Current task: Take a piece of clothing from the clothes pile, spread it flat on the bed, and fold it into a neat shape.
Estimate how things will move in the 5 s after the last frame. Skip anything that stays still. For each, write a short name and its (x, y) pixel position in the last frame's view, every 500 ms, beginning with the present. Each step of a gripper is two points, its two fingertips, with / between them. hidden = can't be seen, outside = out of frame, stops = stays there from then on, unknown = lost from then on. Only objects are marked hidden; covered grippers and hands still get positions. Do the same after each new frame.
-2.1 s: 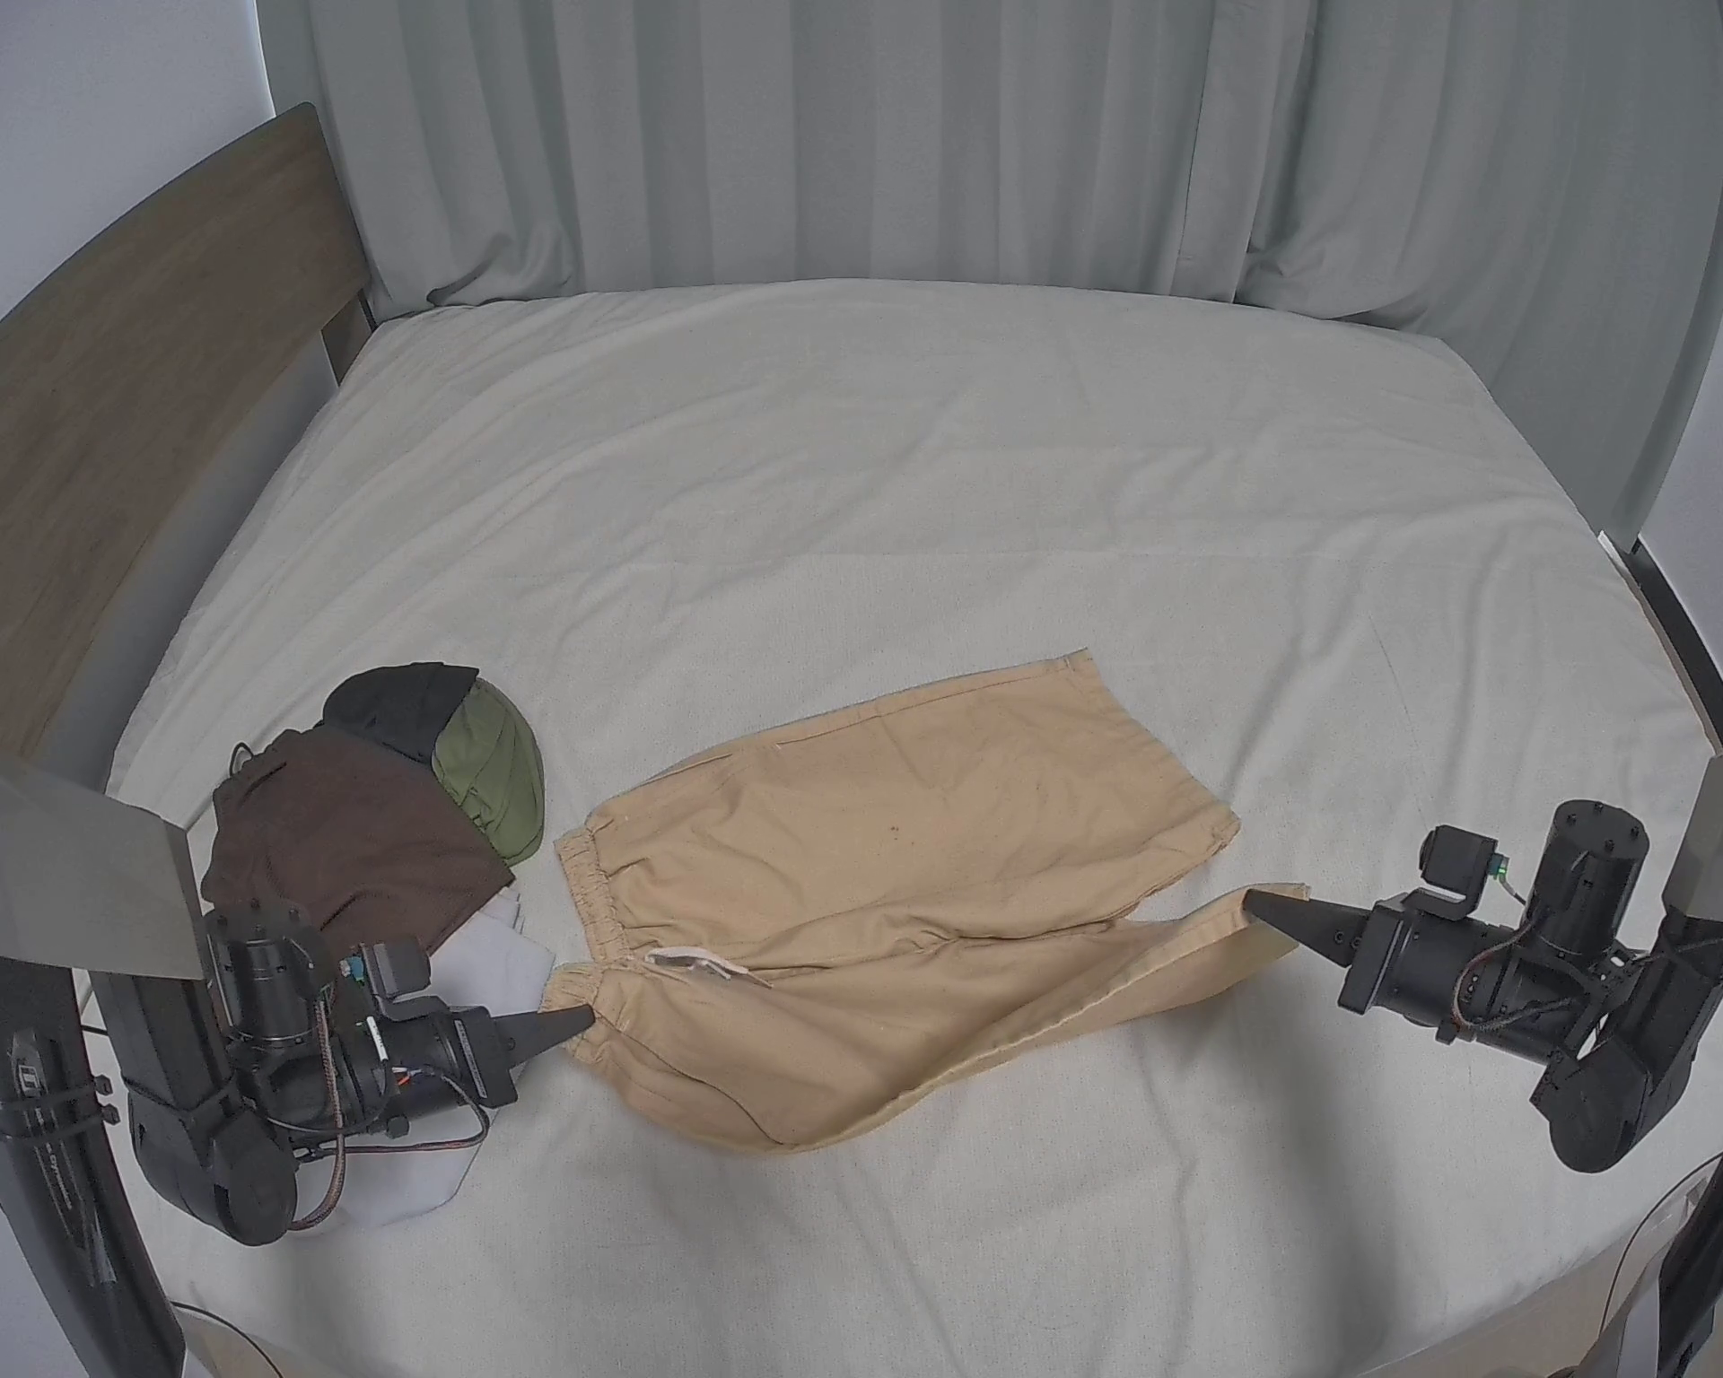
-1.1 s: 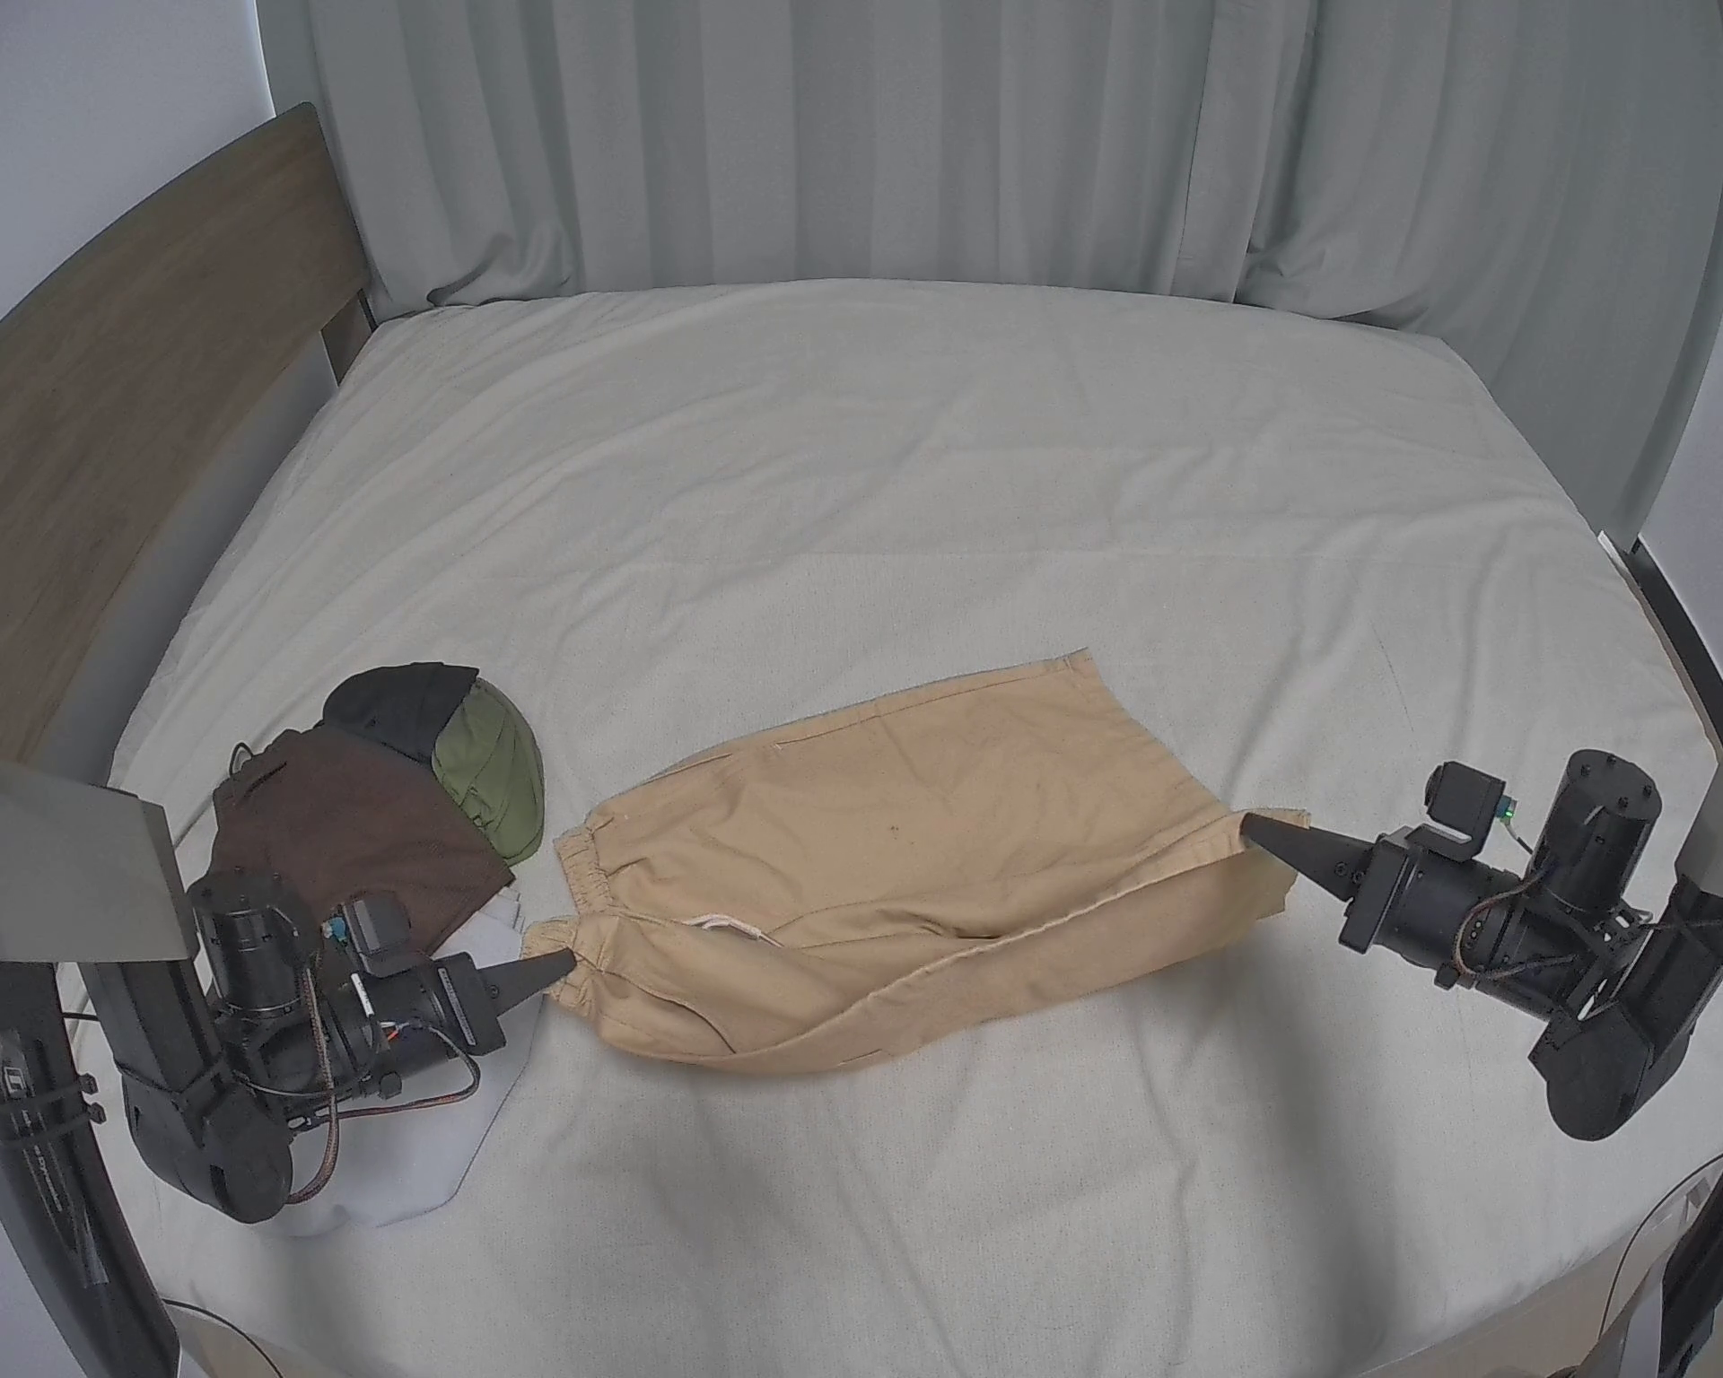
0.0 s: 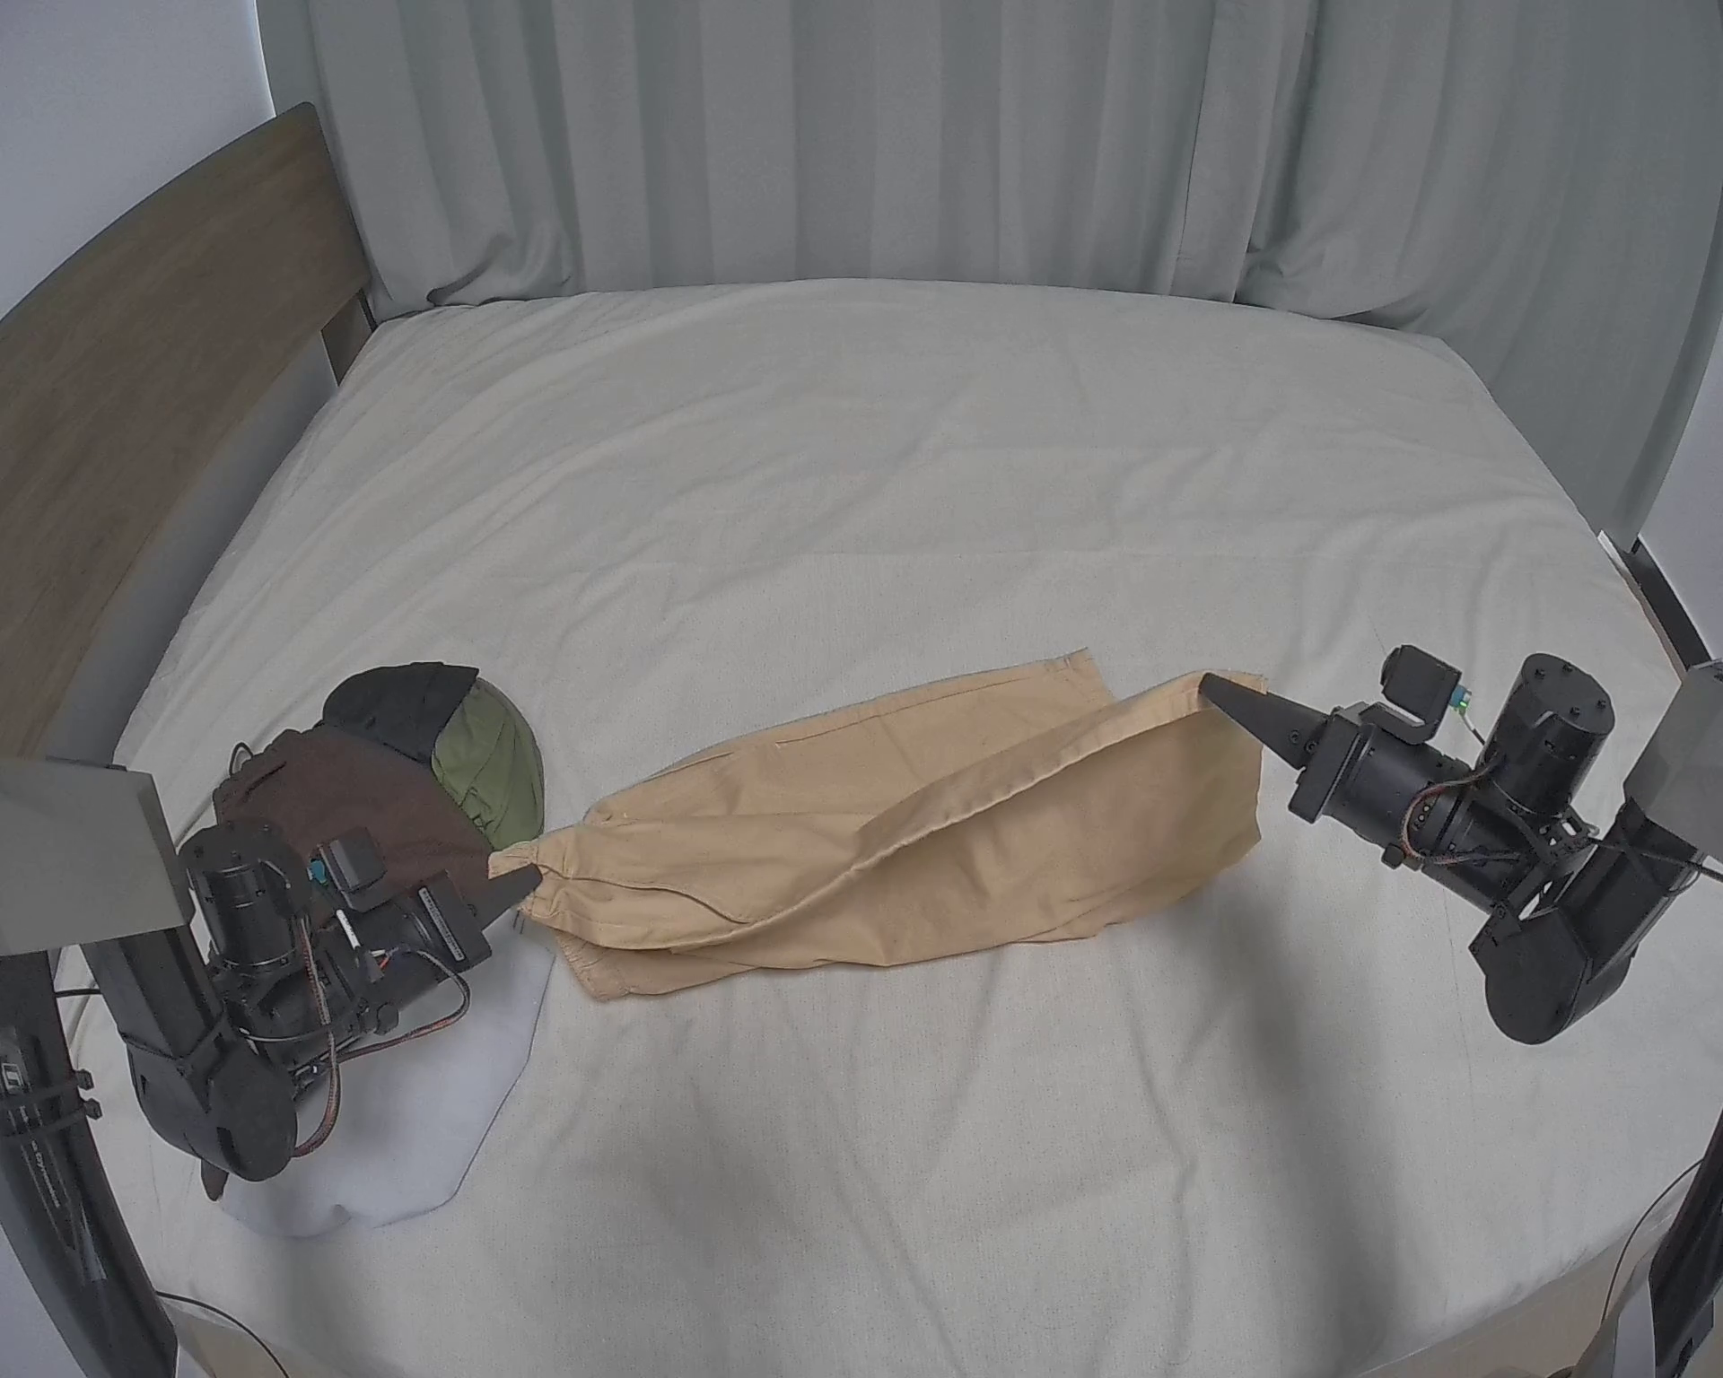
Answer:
robot's left gripper: (530, 879)/(536, 876) (531, 866)/(537, 862) (541, 854)/(546, 850) (559, 876)/(564, 871) (572, 877)/(576, 873) (544, 880)/(579, 836) (513, 863)/(553, 787) (498, 813)/(535, 732) (540, 808)/(575, 723) (568, 832)/(603, 752) (571, 849)/(606, 770)
robot's right gripper: (1207, 679)/(1210, 679) (1185, 640)/(1188, 640) (1155, 615)/(1158, 616) (1140, 617)/(1143, 618) (1130, 624)/(1133, 625) (1111, 617)/(1136, 625) (1085, 638)/(1147, 657) (1076, 684)/(1138, 700) (1071, 702)/(1135, 715) (1058, 710)/(1124, 721) (1053, 724)/(1119, 731)

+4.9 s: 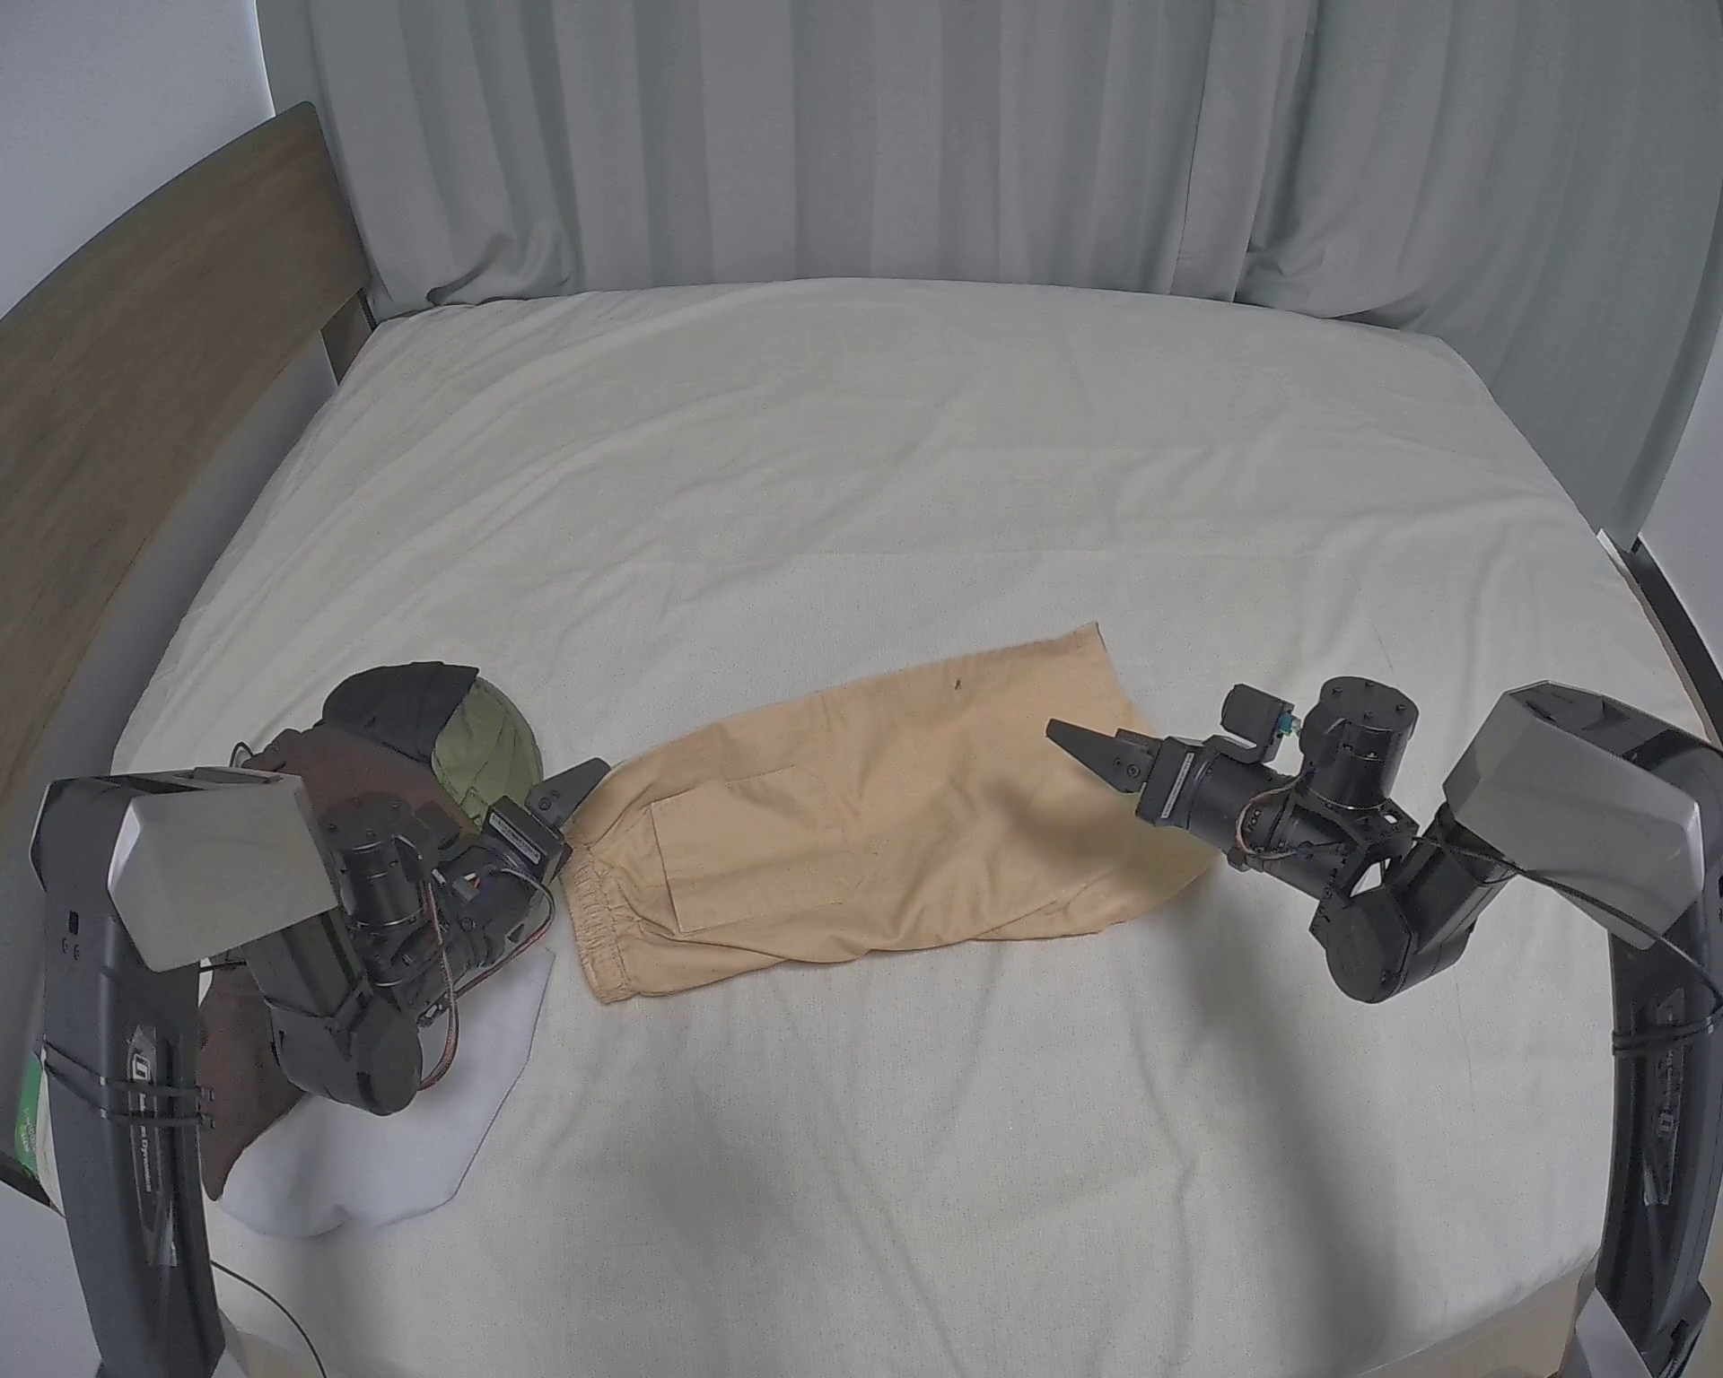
robot's left gripper: (572, 851)/(607, 773) (557, 773)/(594, 690) (514, 716)/(599, 684) (493, 774)/(601, 828) (483, 778)/(591, 834) (490, 782)/(596, 841) stops
robot's right gripper: (1054, 723)/(1120, 731) (1047, 766)/(1116, 770) (1062, 809)/(1137, 813) (1056, 863)/(1137, 868) (1049, 924)/(1130, 928) (1046, 957)/(1126, 961) (1036, 960)/(1114, 972) (1029, 925)/(1106, 944) (1005, 880)/(1078, 907) (984, 863)/(1057, 893) (1021, 884)/(1026, 886)

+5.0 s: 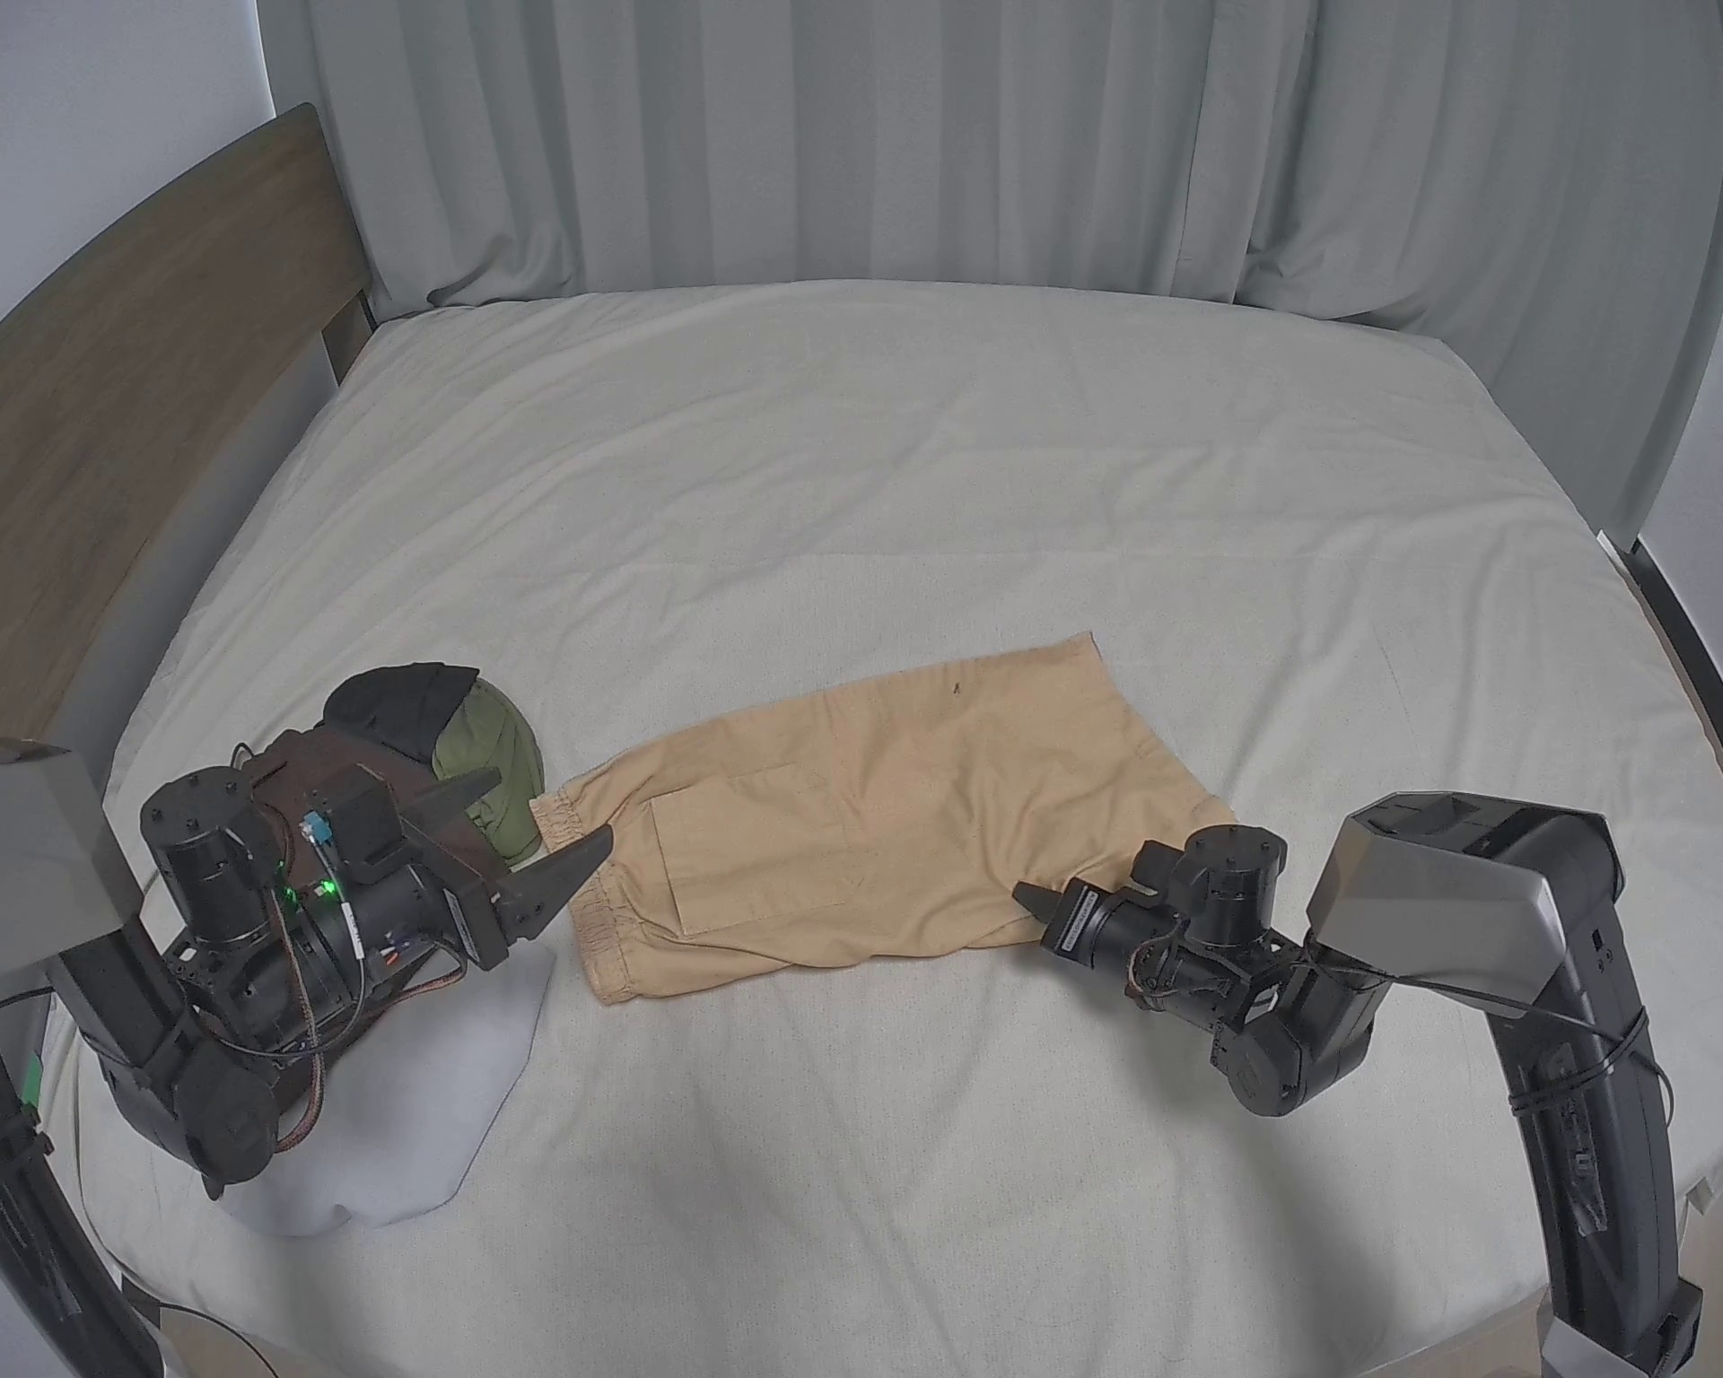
tan shorts: (880, 818) (901, 848) (933, 893) (970, 946) (1005, 998) stops
robot's left gripper: (501, 780)/(607, 838) (505, 781)/(610, 841) (505, 782)/(610, 841) (504, 779)/(609, 839) (504, 781)/(609, 841) (504, 780)/(609, 840) (504, 783)/(608, 842) (511, 798)/(616, 859) (535, 830)/(638, 887) (567, 871)/(665, 909) (609, 901)/(698, 899)
robot's right gripper: (1021, 884)/(1026, 886) (1042, 916)/(1047, 918) (1077, 961)/(1081, 963) (1125, 1043)/(1130, 1045) (1152, 1105)/(1157, 1107) (1107, 1151)/(1193, 1163) (1056, 1233)/(1147, 1216) (1069, 1037)/(1147, 999) (1150, 928)/(1216, 885) (1173, 890)/(1239, 854) (1169, 897)/(1235, 860)

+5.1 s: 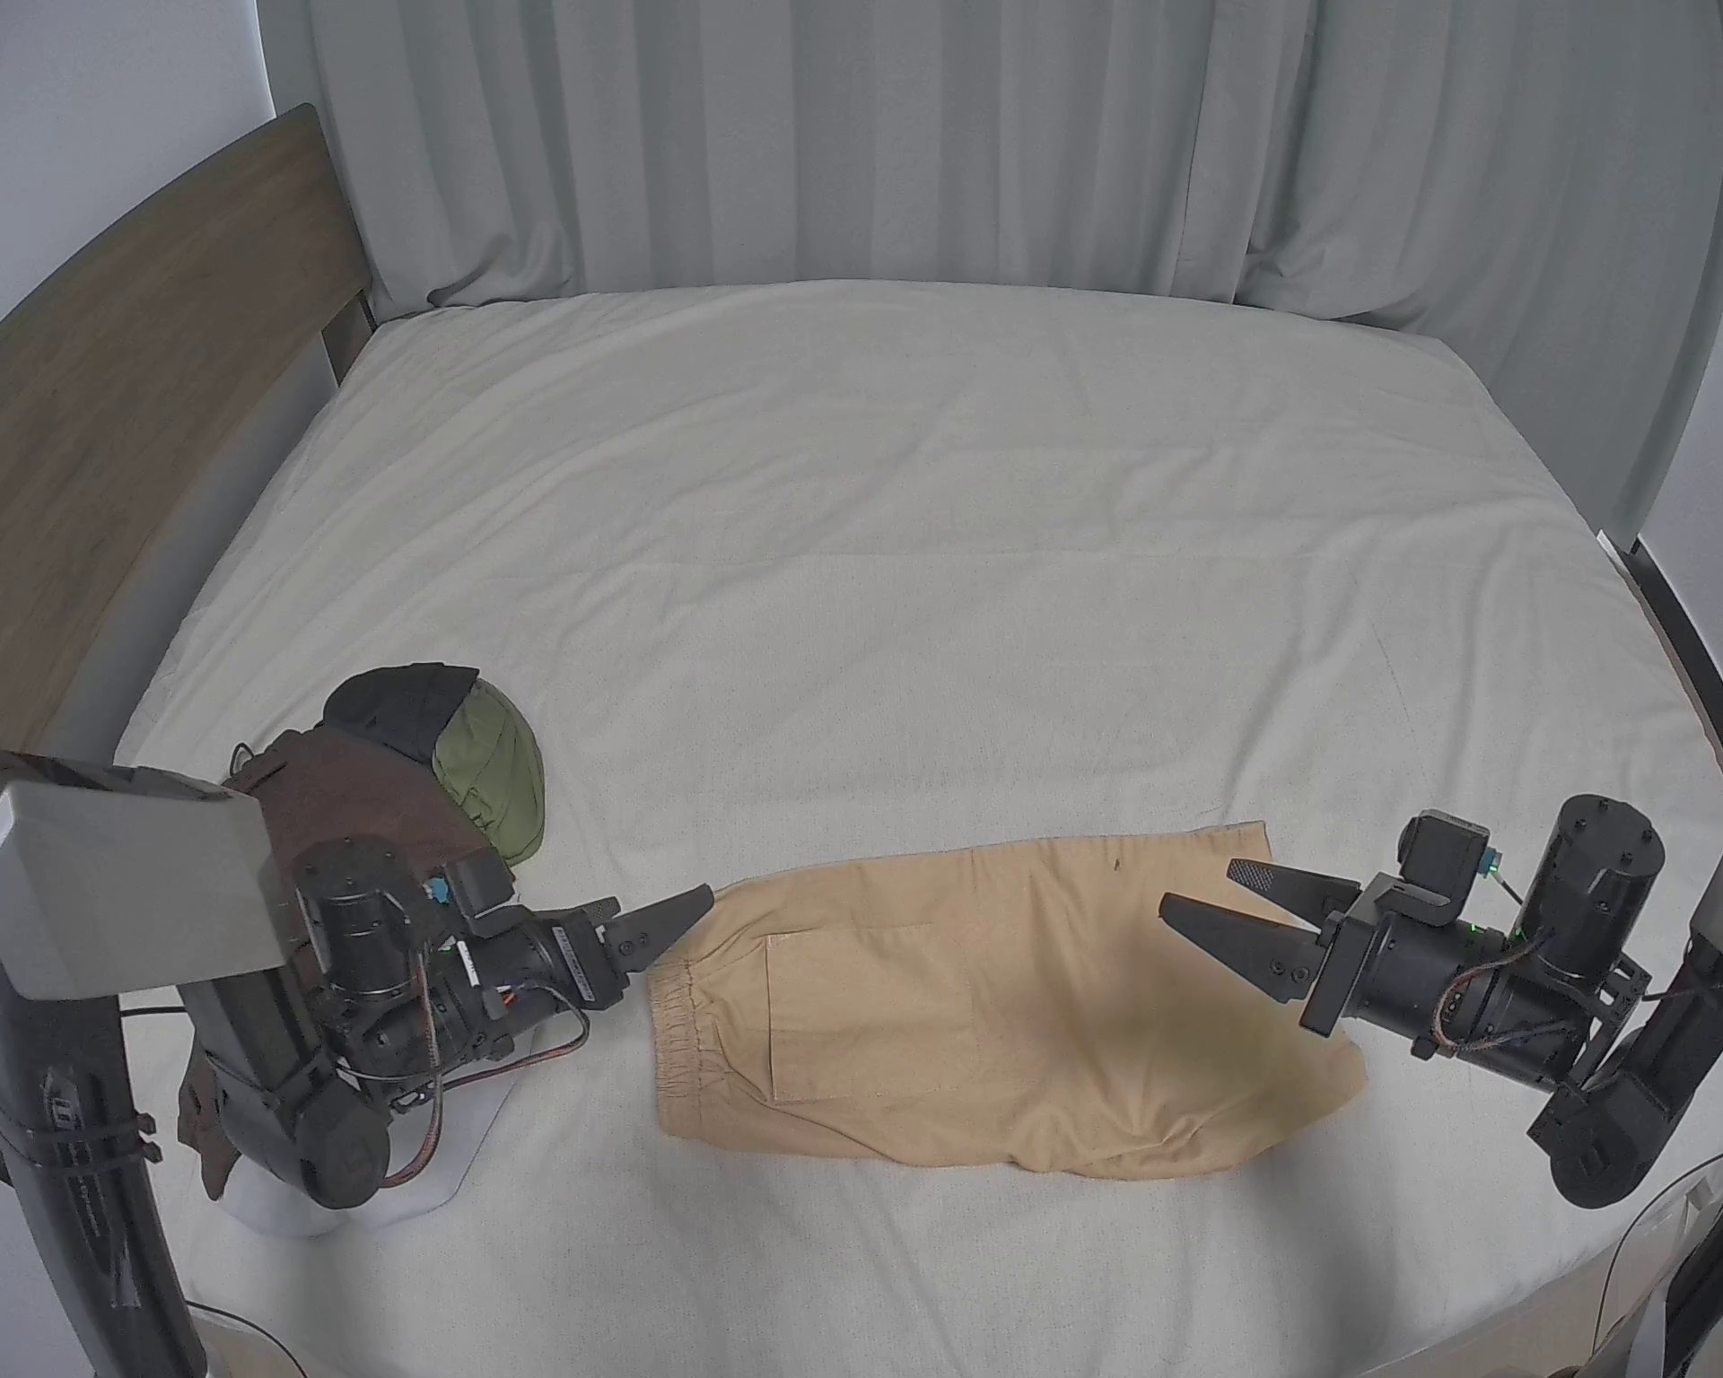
tan shorts: (1007, 1007) (1007, 1007) (1007, 1001) (1004, 1004) (1004, 1004) (1004, 1004) (1004, 1004) (1003, 1007) (998, 1007) (983, 998) (966, 1005)
robot's left gripper: (618, 906)/(707, 899) (656, 929)/(741, 904) (655, 935)/(738, 909) (627, 937)/(710, 907) (652, 983)/(738, 957) (696, 1029)/(781, 997) (705, 1046)/(792, 1016) (739, 1041)/(750, 1037) (727, 1040)/(739, 1037) (713, 1008)/(724, 1004) (697, 1018)/(707, 1014)
robot's right gripper: (1168, 899)/(1234, 863) (1157, 911)/(1225, 876) (1152, 917)/(1221, 881) (1148, 930)/(1217, 895) (1140, 945)/(1210, 910) (1139, 951)/(1210, 915) stops

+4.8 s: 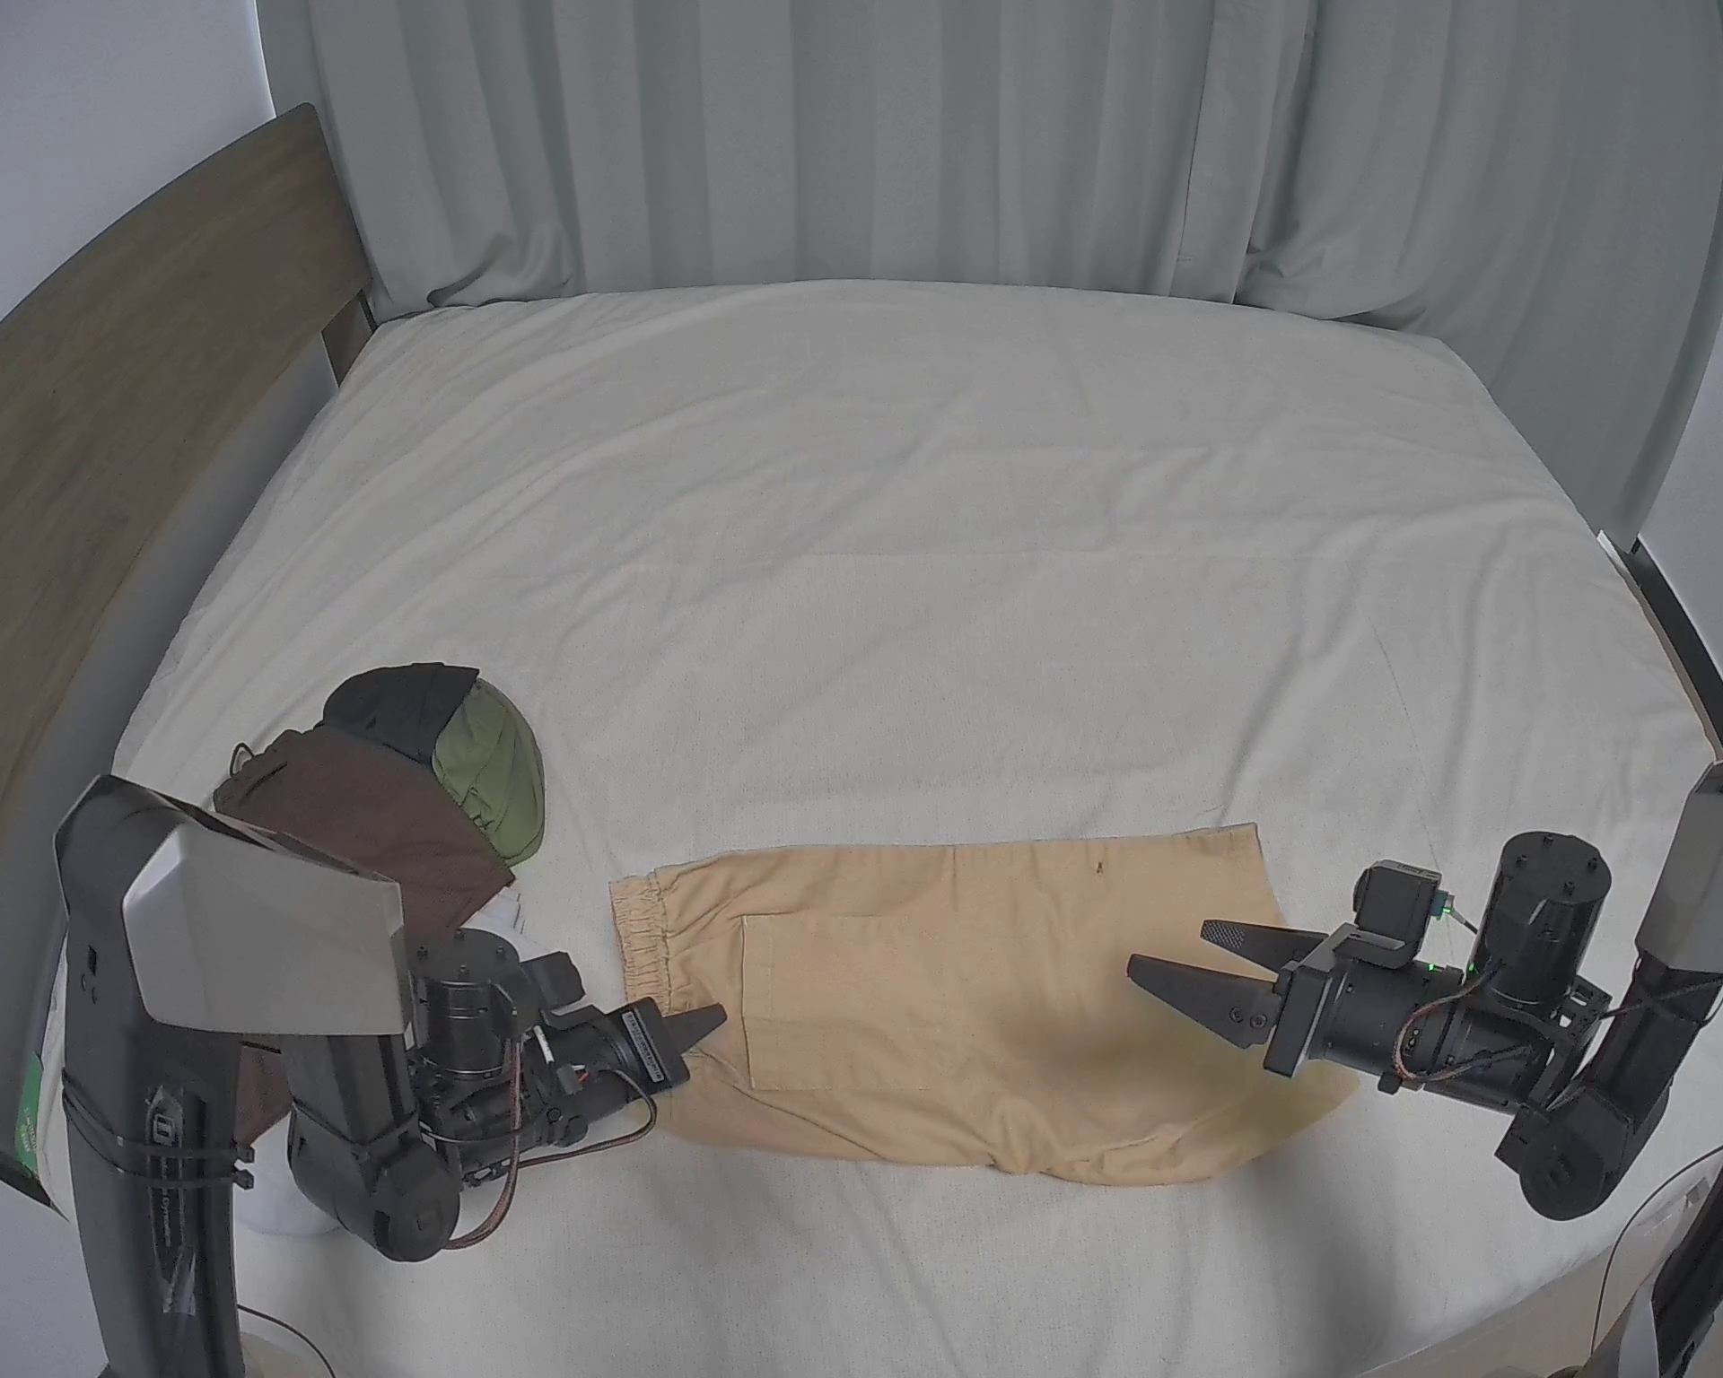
tan shorts: (975, 1004) (953, 1007) (929, 1009) (894, 1007) (875, 1001) (880, 995) (885, 989) (915, 992) (951, 999) (987, 1006) (1016, 1012)
robot's left gripper: (710, 1020)/(720, 1016) (684, 1011)/(694, 1007) (656, 997)/(665, 992) (616, 978)/(624, 973) (595, 961)/(603, 956) (602, 925)/(610, 920) (634, 918)/(642, 914) (728, 925)/(738, 922) (824, 946)/(835, 944) (888, 938)/(898, 934) (949, 939)/(960, 936)
robot's right gripper: (1135, 959)/(1207, 923) (1131, 962)/(1203, 925) (1129, 963)/(1201, 926) (1130, 961)/(1202, 924) (1131, 959)/(1203, 923) (1134, 960)/(1208, 917) (1139, 947)/(1212, 903) (1144, 936)/(1216, 891) (1144, 934)/(1216, 890) (1149, 897)/(1220, 858) (1167, 823)/(1237, 798)

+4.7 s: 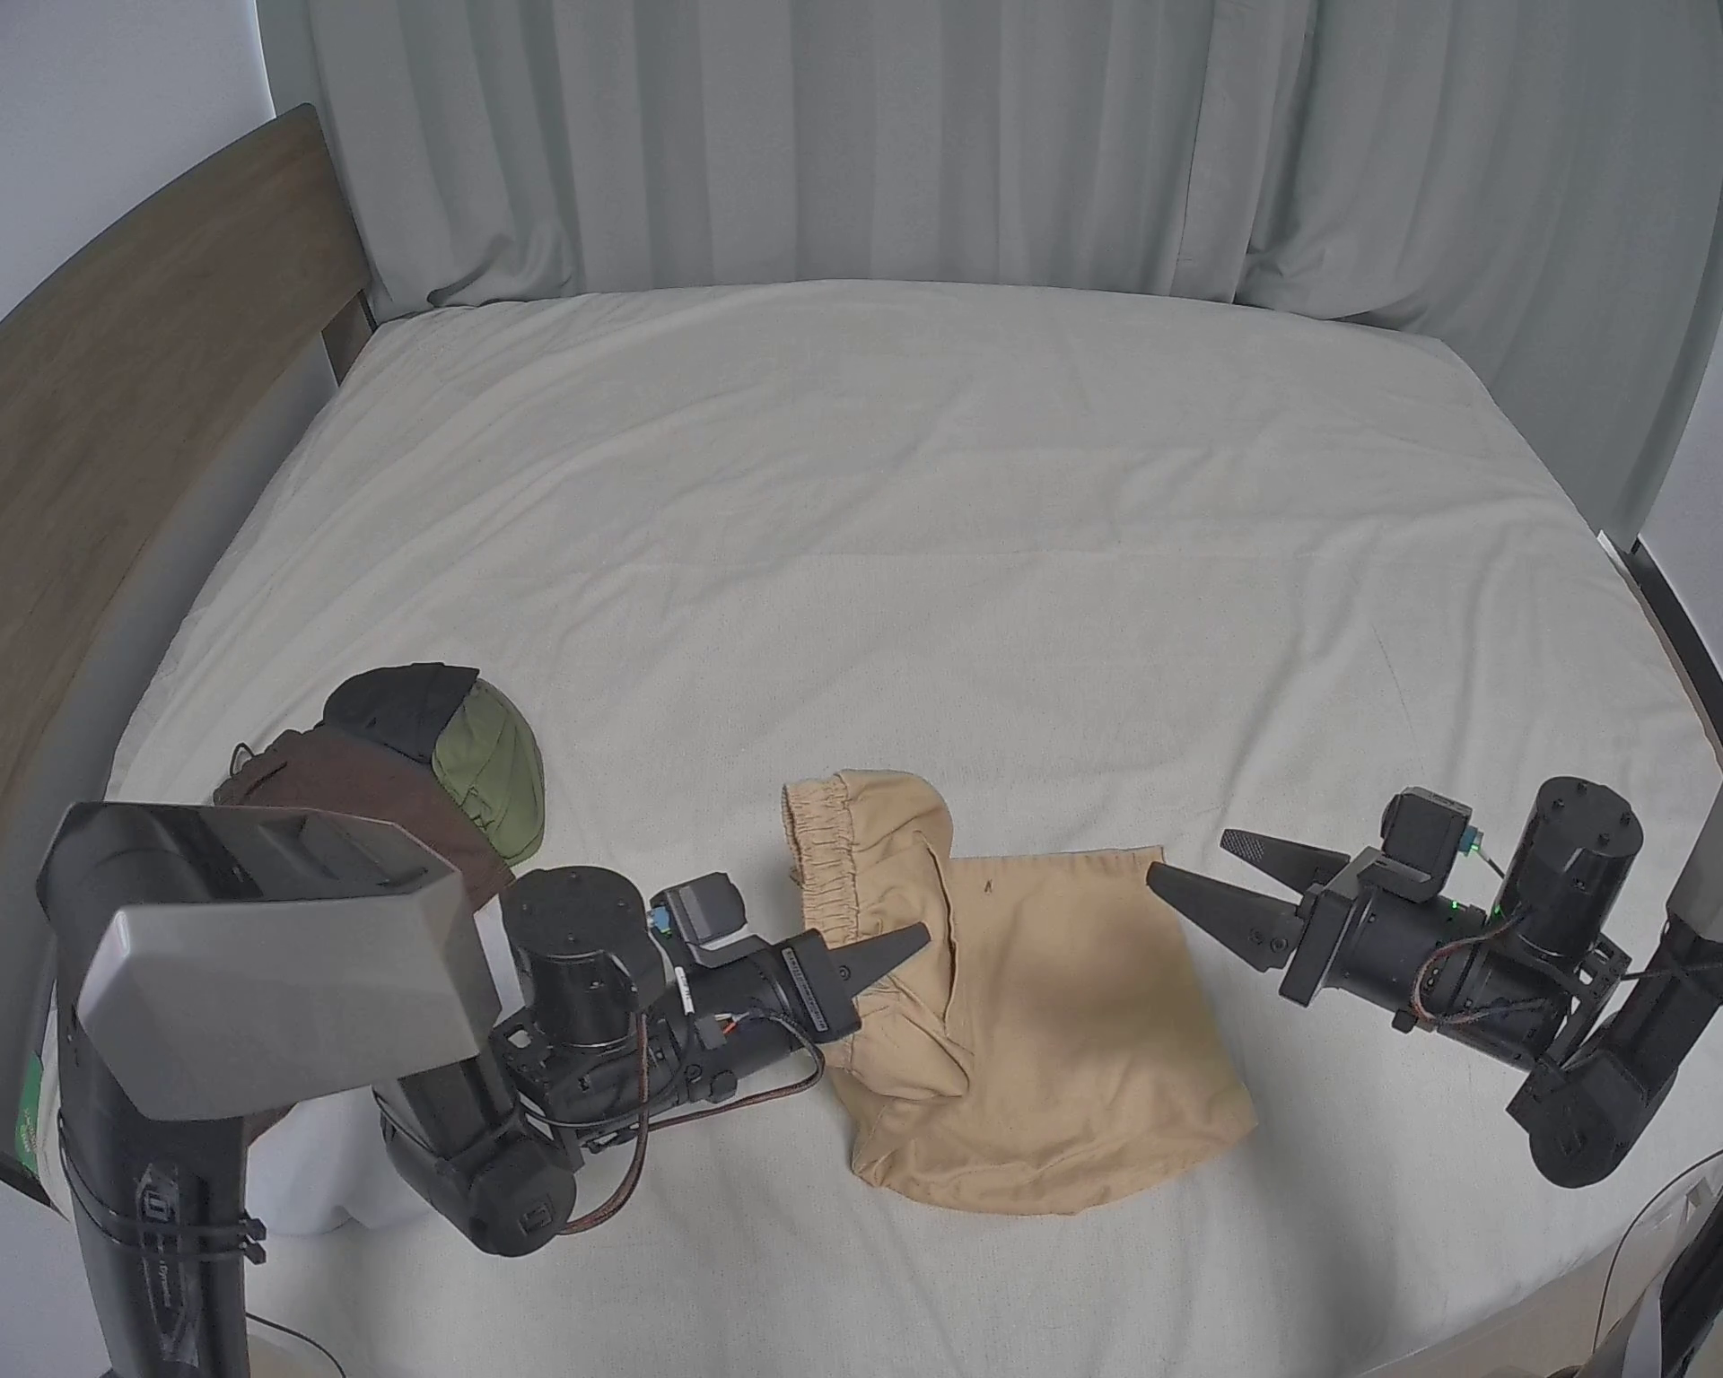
tan shorts: (1002, 1009) (1025, 1014) (1042, 1019) (1048, 1022) stops
robot's left gripper: (911, 940)/(922, 937) (986, 963)/(997, 959) (1040, 980)/(1052, 977) (1024, 1002)/(1068, 997) (999, 998)/(1097, 986) (885, 939)/(988, 930) (708, 876)/(816, 926) (628, 852)/(730, 928) (625, 863)/(725, 940) (631, 882)/(730, 960) (634, 883)/(733, 960)
robot's right gripper: (1156, 866)/(1228, 832) (1172, 813)/(1242, 789) (1183, 802)/(1252, 780) (1183, 797)/(1252, 776) (1182, 818)/(1251, 797) (1156, 908)/(1228, 884) (1134, 1015)/(1209, 988) (1102, 1103)/(1181, 1077) (1110, 1140)/(1195, 1121) (1101, 1029)/(1183, 1026) (1125, 963)/(1205, 975)

